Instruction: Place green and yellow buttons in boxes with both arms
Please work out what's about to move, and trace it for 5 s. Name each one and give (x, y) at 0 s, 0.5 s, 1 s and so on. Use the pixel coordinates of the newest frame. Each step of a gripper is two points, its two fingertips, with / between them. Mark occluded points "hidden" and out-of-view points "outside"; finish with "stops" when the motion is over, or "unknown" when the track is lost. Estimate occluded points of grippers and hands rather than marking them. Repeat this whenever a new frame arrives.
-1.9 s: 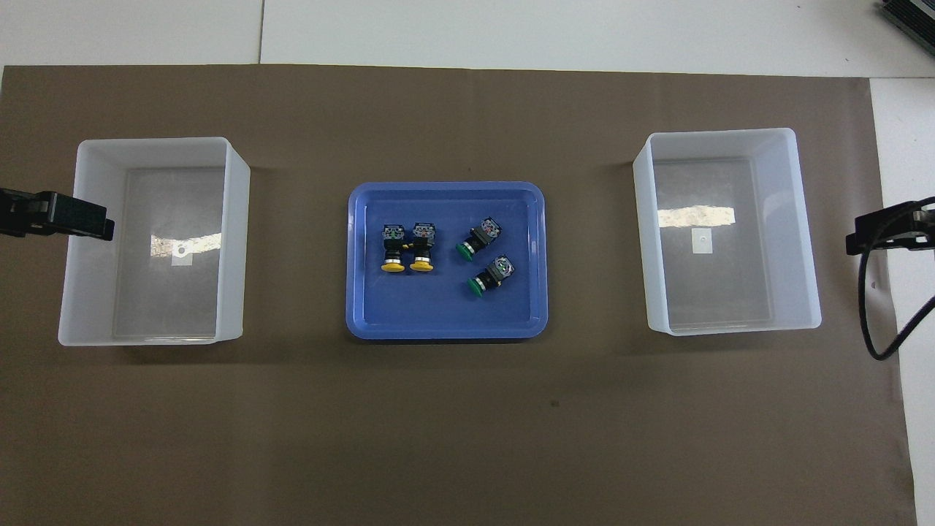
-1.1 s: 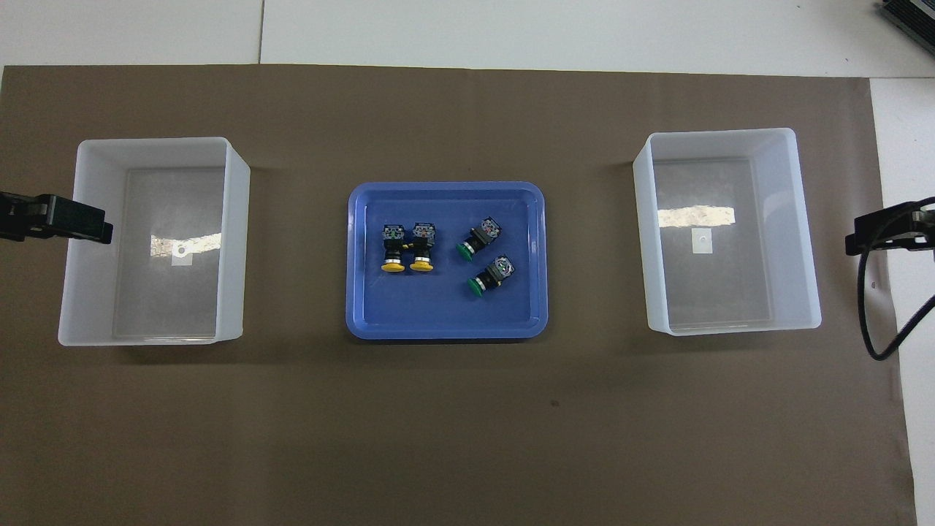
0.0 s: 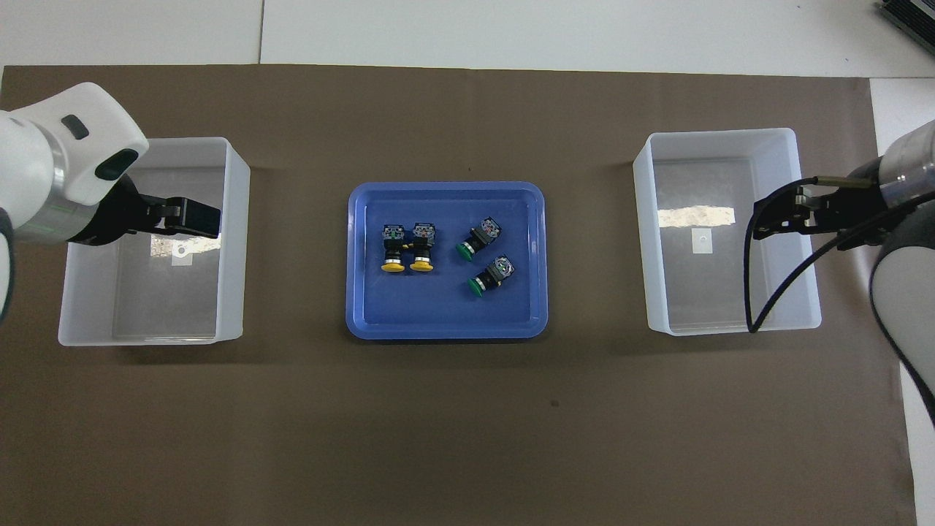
yellow push button: (393, 248) (393, 248) (393, 248) (394, 248) (396, 248) (397, 248) (380, 244) (311, 221) (204, 196) (144, 184) (148, 188)
robot's left gripper: (202, 227)/(126, 223) (326, 234)/(262, 235) (366, 236)/(308, 239) (398, 241)/(344, 244) (414, 245)/(367, 249) (408, 245)/(377, 248) (404, 245)/(379, 248) (339, 219)/(311, 225) (223, 191)/(192, 195) (140, 182)/(108, 180) (138, 195)/(126, 195)
robot's right gripper: (844, 241)/(764, 232) (760, 218)/(689, 207) (691, 209)/(627, 198) (655, 214)/(595, 201) (644, 216)/(585, 203) (644, 216)/(585, 203) (628, 219)/(570, 203) (576, 220)/(520, 202) (516, 226)/(465, 215) (509, 218)/(458, 209) (509, 229)/(460, 220)

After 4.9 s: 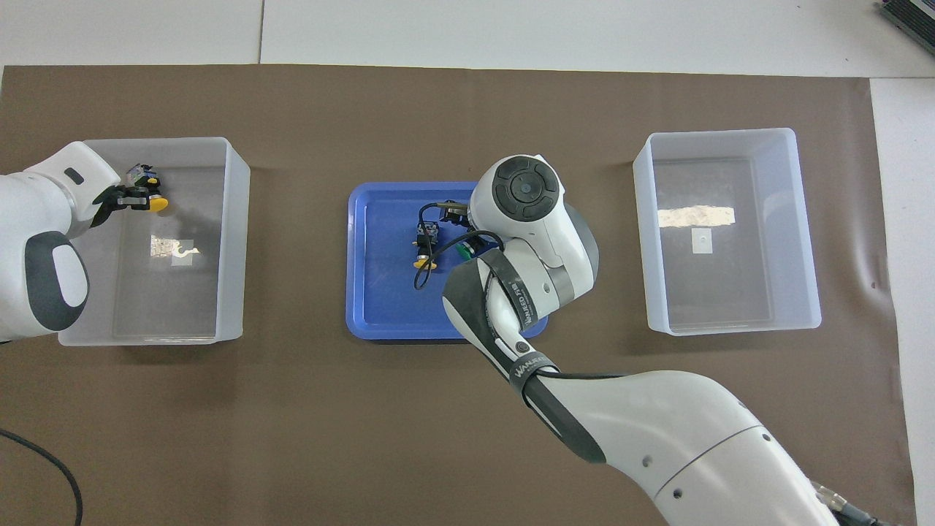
yellow push button: (425, 245) (425, 245) (425, 245) (425, 245) (425, 245) (425, 245) (425, 245) (427, 245) (429, 245) (407, 234) (274, 203)
green push button: (479, 238) (479, 237) (484, 227) (617, 190) (698, 208) (722, 232) (713, 242) hidden hidden (710, 243) (710, 243)
robot's left gripper: (139, 190)/(120, 190) (136, 197)/(134, 197) (141, 193)/(100, 190) (176, 200)/(112, 197) (317, 215)/(257, 215) (398, 230)/(344, 228) (452, 230)/(401, 229) (452, 233)/(404, 231) (439, 237)/(417, 236) (413, 222)/(390, 222) (287, 192)/(260, 192)
robot's right gripper: (509, 228)/(460, 220) (501, 231)/(467, 226) (504, 220)/(474, 215) (645, 175)/(609, 172) (739, 185)/(706, 187) (736, 221)/(706, 224) (749, 221)/(699, 227) (745, 207)/(688, 201) (656, 233)/(603, 208) (575, 267)/(531, 231) (516, 282)/(478, 245)

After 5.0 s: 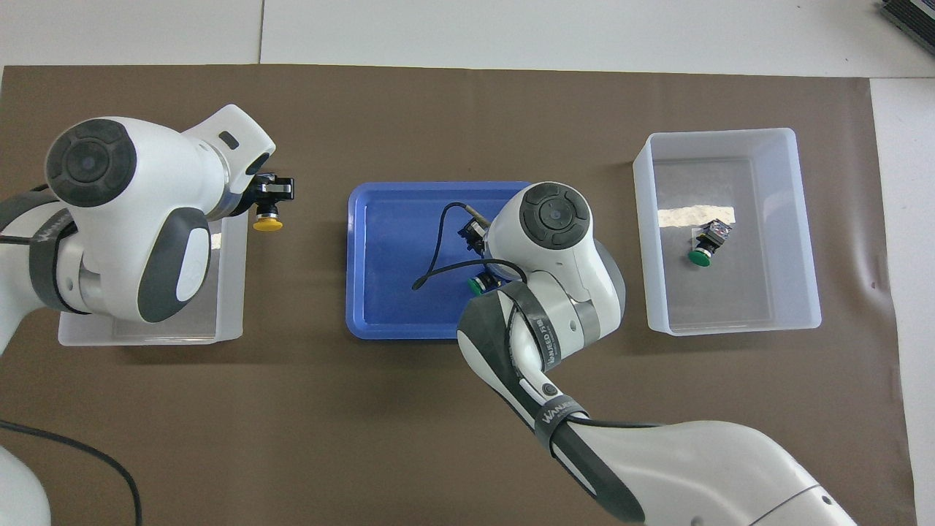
yellow push button: (266, 202) (212, 194) (170, 189) (182, 191) stops
green push button: (491, 275) (491, 275) (491, 272) (534, 245) (649, 224) (726, 237) (734, 255) stops
robot's left gripper: (281, 191)/(254, 191) (190, 175)/(162, 171) (179, 180)/(153, 176) (192, 181)/(167, 178) (195, 177)/(138, 171) (165, 201)/(101, 195) (125, 227)/(53, 220) (103, 222)/(22, 214) (125, 224)/(44, 216) stops
robot's right gripper: (513, 283)/(475, 247) (512, 286)/(475, 251) (507, 286)/(482, 264) (522, 253)/(504, 239) (673, 216)/(649, 209) (737, 233)/(715, 232) (753, 242)/(705, 241) (742, 222)/(687, 216) (770, 210)/(706, 201) (830, 230)/(755, 219) (895, 257)/(812, 248)

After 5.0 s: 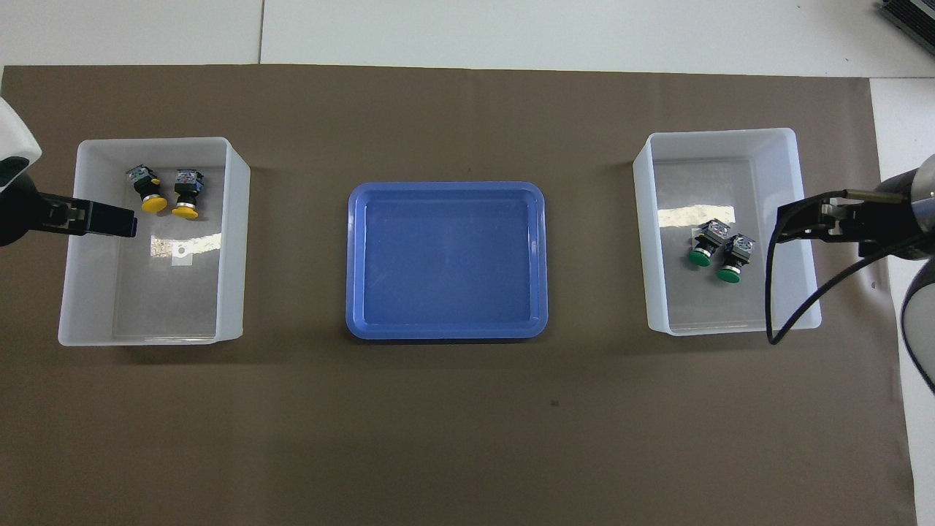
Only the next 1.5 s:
robot's left gripper: (128, 227)/(47, 219) (107, 226)/(23, 220) (97, 227)/(12, 222) (99, 235)/(15, 230)
robot's right gripper: (887, 254)/(804, 245) (934, 260)/(850, 254) (919, 260)/(836, 254) (921, 259)/(836, 254)

